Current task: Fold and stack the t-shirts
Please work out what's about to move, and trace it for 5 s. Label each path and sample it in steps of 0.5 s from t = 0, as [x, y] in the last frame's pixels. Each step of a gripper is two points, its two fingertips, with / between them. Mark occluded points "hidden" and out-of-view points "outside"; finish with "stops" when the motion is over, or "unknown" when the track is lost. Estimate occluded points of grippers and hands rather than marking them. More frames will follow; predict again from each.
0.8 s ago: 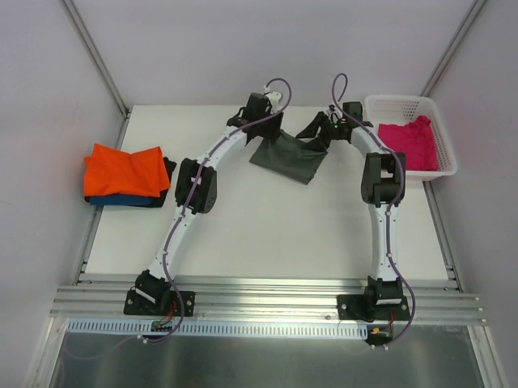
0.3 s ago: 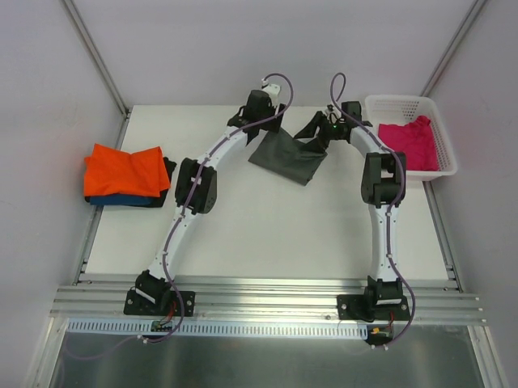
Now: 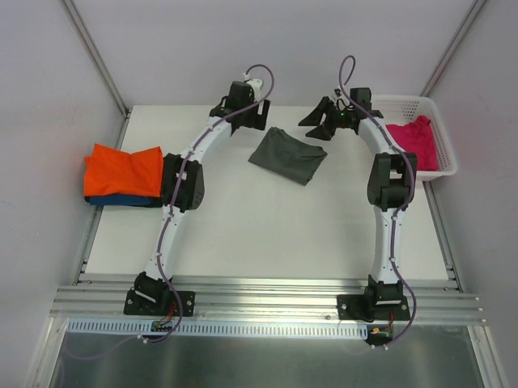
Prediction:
dark grey folded t-shirt: [288, 156] [288, 156] [288, 156] [286, 156] [282, 158] [280, 161] [256, 163] [213, 163] [182, 169] [152, 164] [136, 162]
robot's left gripper: [245, 118]/[264, 123] [246, 135]/[262, 133] [248, 145]/[262, 139] [251, 144]/[264, 139] [265, 150]/[276, 145] [269, 157]/[275, 153] [261, 168]/[263, 167] [206, 153]/[208, 152] [174, 162]/[176, 162] [142, 154]/[144, 153] [124, 154]/[126, 153]
robot's right gripper: [300, 125]/[307, 135] [296, 132]/[303, 143] [290, 142]/[298, 152] [284, 156]/[292, 166] [279, 156]/[287, 166] [278, 156]/[286, 166] [278, 156]/[286, 166] [308, 141]/[315, 152] [304, 143]/[311, 153] [304, 143]/[311, 154] [301, 145]/[308, 156]

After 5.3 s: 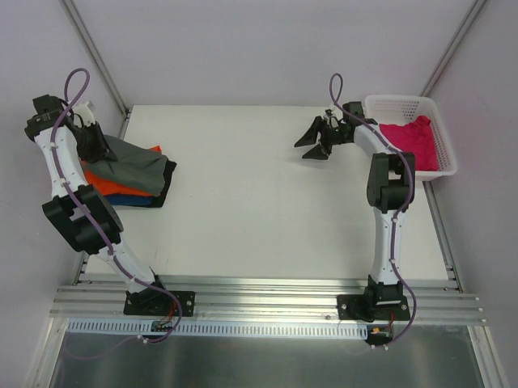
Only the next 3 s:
robot's left gripper: [114, 159]/[116, 158] [110, 165]/[112, 164] [105, 167]/[107, 166] [91, 171]/[116, 166] [101, 129]/[131, 128] [189, 89]/[218, 96] [213, 97]/[241, 101]
robot's right gripper: [295, 146]/[303, 157] [294, 150]/[302, 160] [295, 150]/[303, 160] [295, 150]/[303, 160] [295, 148]/[303, 158] [315, 127]/[332, 130] [342, 125]/[372, 119]

